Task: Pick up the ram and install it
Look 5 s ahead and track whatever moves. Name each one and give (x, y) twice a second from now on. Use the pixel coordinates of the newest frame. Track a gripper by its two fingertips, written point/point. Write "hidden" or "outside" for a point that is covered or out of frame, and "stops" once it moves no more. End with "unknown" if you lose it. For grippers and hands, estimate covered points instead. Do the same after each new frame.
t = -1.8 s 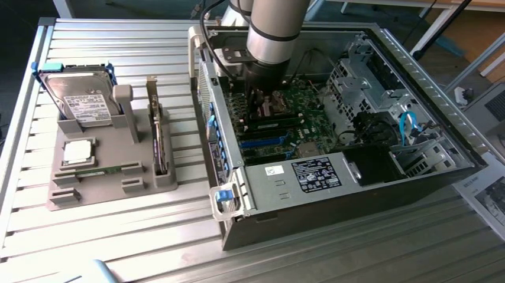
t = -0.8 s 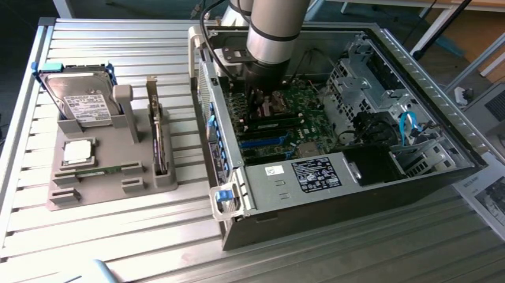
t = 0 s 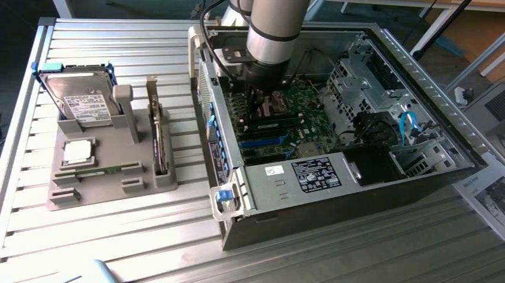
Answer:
gripper: (245, 156)/(245, 156) (245, 156)/(245, 157) (245, 156)/(245, 156) (245, 154)/(245, 154) (244, 150)/(244, 150) (244, 145)/(244, 146) (244, 144)/(244, 145) (245, 145)/(245, 145) (250, 147)/(250, 147) (257, 148)/(257, 148) (258, 148)/(258, 149)

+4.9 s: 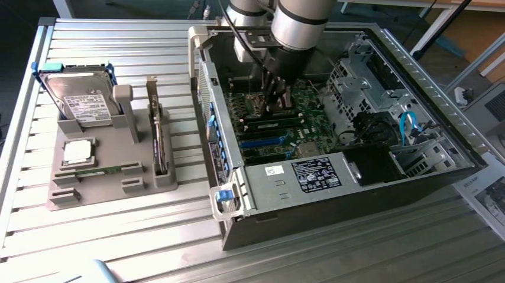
gripper: (258, 149)/(258, 149) (259, 140)/(259, 141) (260, 132)/(260, 133) (261, 133)/(261, 133) (267, 135)/(267, 135) (275, 136)/(275, 136) (287, 137)/(287, 137) (287, 136)/(287, 137) (289, 133)/(289, 133) stops

